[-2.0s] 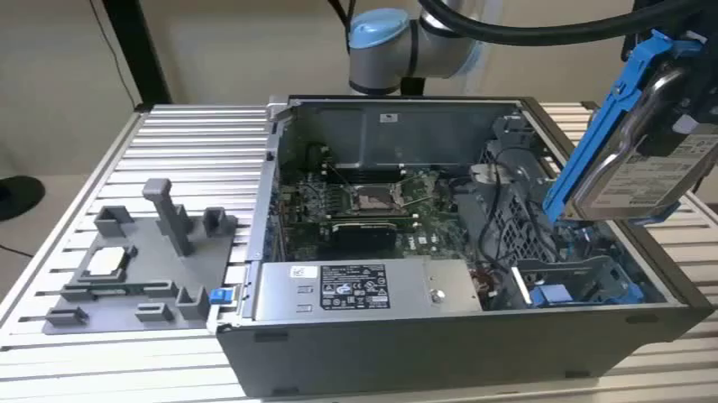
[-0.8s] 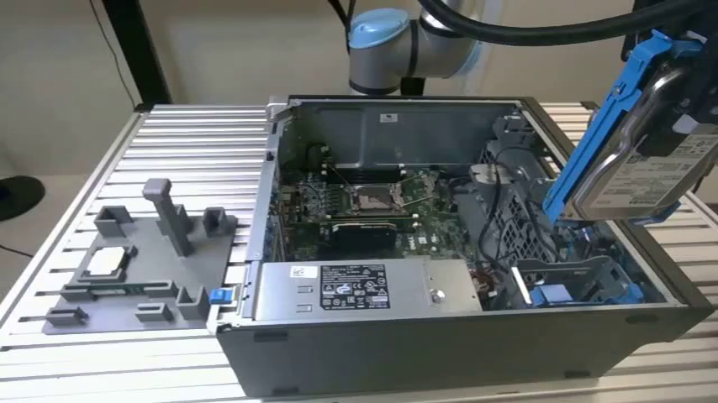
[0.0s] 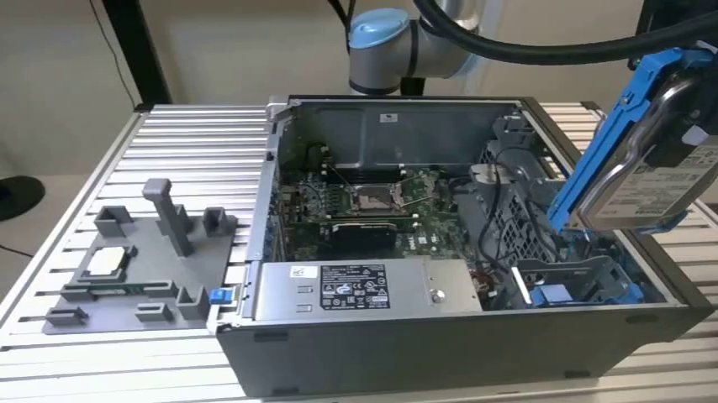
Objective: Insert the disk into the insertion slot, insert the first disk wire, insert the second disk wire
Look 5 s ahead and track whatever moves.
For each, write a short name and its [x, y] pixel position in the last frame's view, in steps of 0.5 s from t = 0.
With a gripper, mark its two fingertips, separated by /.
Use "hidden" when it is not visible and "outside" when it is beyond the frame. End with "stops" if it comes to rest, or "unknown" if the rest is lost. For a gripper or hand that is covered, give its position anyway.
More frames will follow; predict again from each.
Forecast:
hard disk in blue caddy: [659, 150] [663, 160] [664, 167] [656, 176] [645, 186] [636, 194] [629, 201] [621, 209] [614, 215] [608, 218] [604, 222]
gripper: [645, 152]/[645, 152] [650, 162]/[650, 162] [652, 171]/[652, 171] [646, 178]/[646, 178] [638, 187]/[638, 187] [632, 196]/[632, 196] [626, 204]/[626, 204] [620, 212]/[620, 212] [612, 215]/[612, 215] [606, 217]/[606, 217] [602, 220]/[602, 220]

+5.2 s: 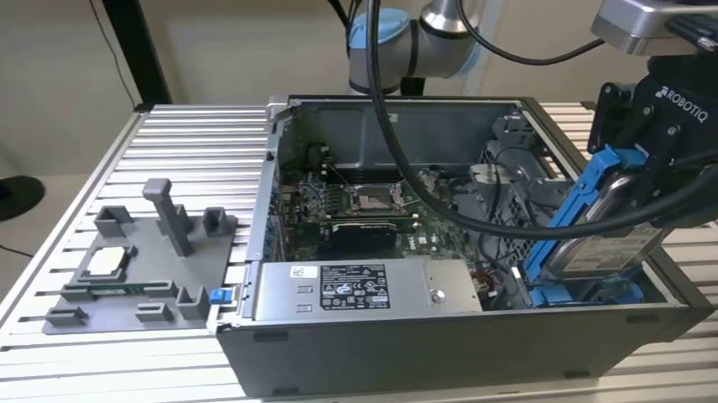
hard disk in blue caddy: [602, 223] [598, 227] [593, 232] [589, 237] [582, 247] [572, 267] [561, 287] [556, 294] stops
gripper: [601, 221]/[601, 221] [598, 224]/[598, 224] [592, 229]/[592, 229] [587, 235]/[587, 235] [584, 239]/[584, 239] [567, 199]/[619, 269] [567, 199]/[619, 269] [569, 196]/[621, 265] [575, 185]/[631, 255] [583, 172]/[642, 242] [589, 162]/[651, 232]

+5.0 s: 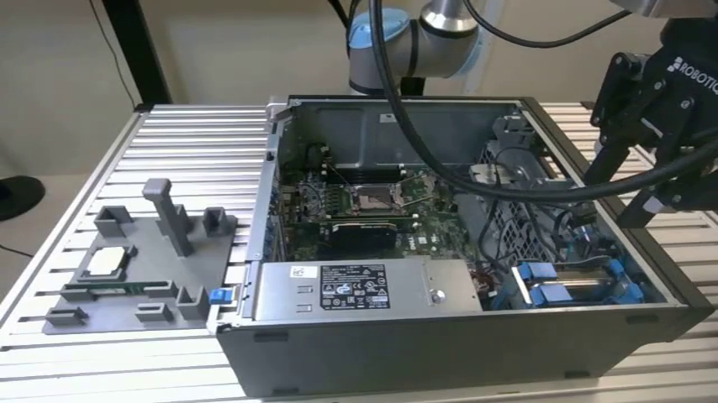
gripper: [589, 162]/[651, 232] [589, 161]/[651, 230] [585, 157]/[644, 223] [583, 157]/[643, 222] [580, 161]/[640, 225] [580, 163]/[640, 227] [580, 163]/[640, 227] [578, 165]/[637, 229] [576, 167]/[636, 231] [575, 170]/[634, 233] [573, 173]/[632, 237]

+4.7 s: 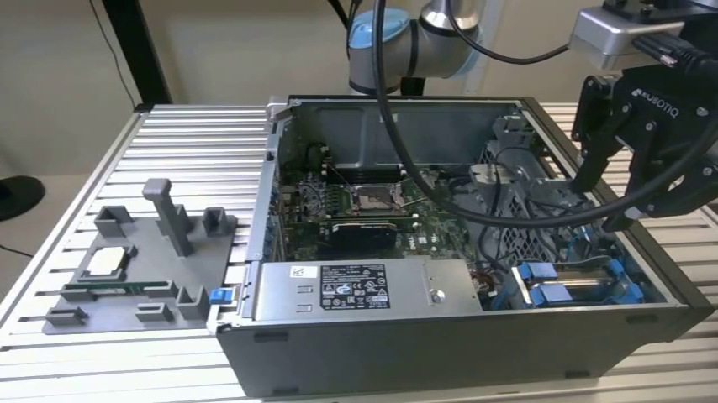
gripper: [574, 171]/[633, 235] [571, 175]/[630, 238] [564, 177]/[621, 238] [560, 177]/[618, 237] [560, 180]/[619, 239] [559, 179]/[618, 238] [559, 179]/[618, 237] [559, 180]/[619, 238] [559, 180]/[621, 237] [560, 181]/[622, 237] [582, 216]/[582, 216]

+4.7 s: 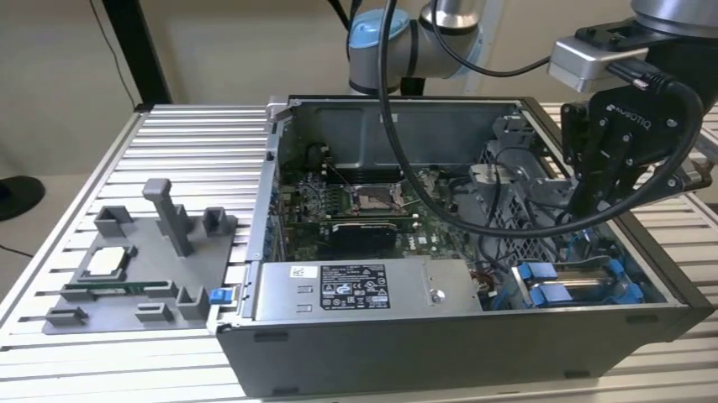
gripper: [560, 181]/[622, 237] [582, 216]/[582, 216] [582, 216]/[582, 216] [583, 217]/[583, 217] [585, 219]/[585, 219] [585, 220]/[585, 220] [584, 217]/[584, 217] [585, 217]/[585, 217] [591, 220]/[591, 220] [597, 224]/[597, 224] [601, 229]/[601, 229]

